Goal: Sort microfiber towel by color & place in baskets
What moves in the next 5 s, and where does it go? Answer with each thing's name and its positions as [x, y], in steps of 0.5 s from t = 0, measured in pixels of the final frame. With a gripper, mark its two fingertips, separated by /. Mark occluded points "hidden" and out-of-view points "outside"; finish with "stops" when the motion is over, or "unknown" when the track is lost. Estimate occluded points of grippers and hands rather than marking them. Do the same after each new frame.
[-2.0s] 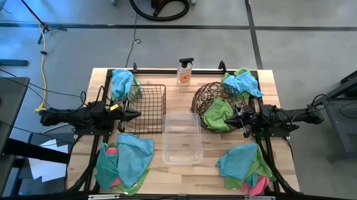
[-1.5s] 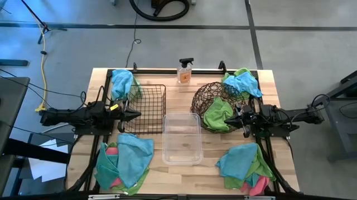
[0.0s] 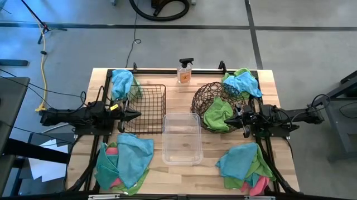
blue microfiber towel: [243, 84] [243, 84] [243, 84] [243, 84] [243, 84] [243, 85] [243, 85] [241, 74] [222, 70] [207, 87] [199, 111]
robot's right gripper: [224, 122]/[224, 122] [236, 105]/[236, 105] [232, 86]/[232, 86] [231, 72]/[240, 73] [236, 78]/[244, 80] [235, 82]/[243, 84] [239, 81]/[240, 82] [239, 61]/[239, 61] [228, 47]/[228, 47] [227, 65]/[227, 65] [196, 88]/[196, 88]

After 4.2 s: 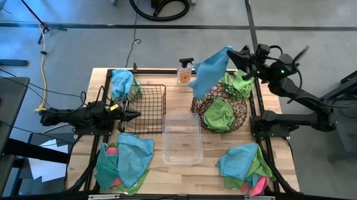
blue microfiber towel: [210, 72] [206, 97] [189, 120] [183, 138] [185, 144] [184, 145] stops
robot's left gripper: [141, 114]/[141, 114] [141, 114]/[141, 114] [141, 114]/[141, 114] [141, 114]/[141, 114] [141, 114]/[141, 114] [141, 114]/[141, 114] [141, 114]/[141, 114] [141, 114]/[141, 114] [133, 105]/[133, 105] [141, 93]/[142, 97] [157, 94]/[158, 99]
robot's right gripper: [227, 53]/[227, 53] [216, 74]/[216, 74] [184, 99]/[184, 99] [182, 122]/[182, 122] [186, 136]/[186, 136] [183, 138]/[183, 137] [186, 144]/[183, 132] [189, 134]/[190, 121] [208, 123]/[213, 112] [224, 117]/[232, 108] [245, 149]/[252, 141]

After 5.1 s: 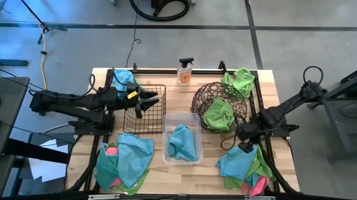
blue microfiber towel: [237, 161] [237, 161] [236, 161] [236, 161] [234, 157] [222, 134] [215, 116] [209, 104] [204, 98] [202, 95] [197, 103]
robot's left gripper: [159, 95]/[160, 100] [159, 91]/[160, 98] [155, 90]/[156, 97] [153, 86]/[155, 93] [147, 82]/[148, 89] stops
robot's right gripper: [248, 153]/[256, 146] [245, 159]/[256, 155] [239, 161]/[250, 159] [246, 159]/[247, 158] [238, 155]/[238, 155] [223, 133]/[223, 132] [225, 111]/[225, 111] [218, 102]/[218, 102] [213, 97]/[213, 97] [212, 93]/[212, 93] [208, 93]/[208, 93]

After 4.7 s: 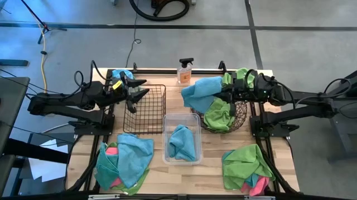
blue microfiber towel: [201, 94] [195, 109] [188, 124] [185, 131] [183, 134] [182, 137] stops
robot's left gripper: [147, 81]/[149, 89] [147, 81]/[149, 89] [147, 81]/[149, 89] [147, 81]/[149, 89] [147, 81]/[149, 89] [147, 81]/[149, 89] [147, 81]/[149, 89] [145, 80]/[148, 88] [147, 83]/[148, 91] [147, 84]/[149, 92] [127, 70]/[133, 74]
robot's right gripper: [211, 93]/[211, 93] [204, 97]/[204, 97] [194, 117]/[194, 117] [186, 131]/[186, 131] [187, 139]/[187, 138] [192, 141]/[189, 133] [191, 126]/[188, 114] [207, 107]/[209, 97] [209, 93]/[210, 84] stops

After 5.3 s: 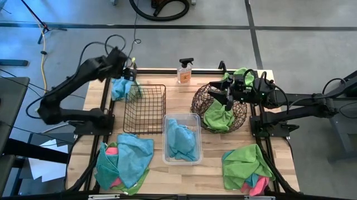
blue microfiber towel: [121, 84] [121, 84] [121, 84] [126, 77] [131, 70] [136, 63] [143, 77] [150, 92] [155, 101] stops
robot's left gripper: [121, 71]/[128, 73] [124, 76]/[131, 77] [124, 78]/[131, 80] [128, 76]/[128, 76] [123, 62]/[123, 62] [126, 50]/[126, 50] [137, 73]/[137, 73] [149, 88]/[149, 88] stops

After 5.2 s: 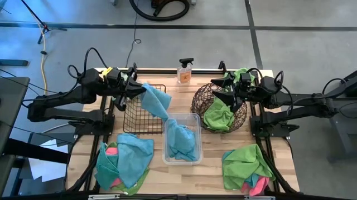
blue microfiber towel: [155, 101] [155, 101] [155, 102] [155, 102] [155, 105] [156, 108] [157, 109] [156, 108] [156, 108] [156, 108] [161, 114]
robot's left gripper: [148, 88]/[148, 88] [148, 88]/[148, 88] [147, 89]/[147, 89] [147, 89]/[147, 89] [146, 88]/[146, 88] [147, 92]/[147, 92] [149, 95]/[149, 95] [149, 95]/[149, 95] [149, 95]/[149, 95] [148, 95]/[148, 95] [157, 101]/[157, 101]

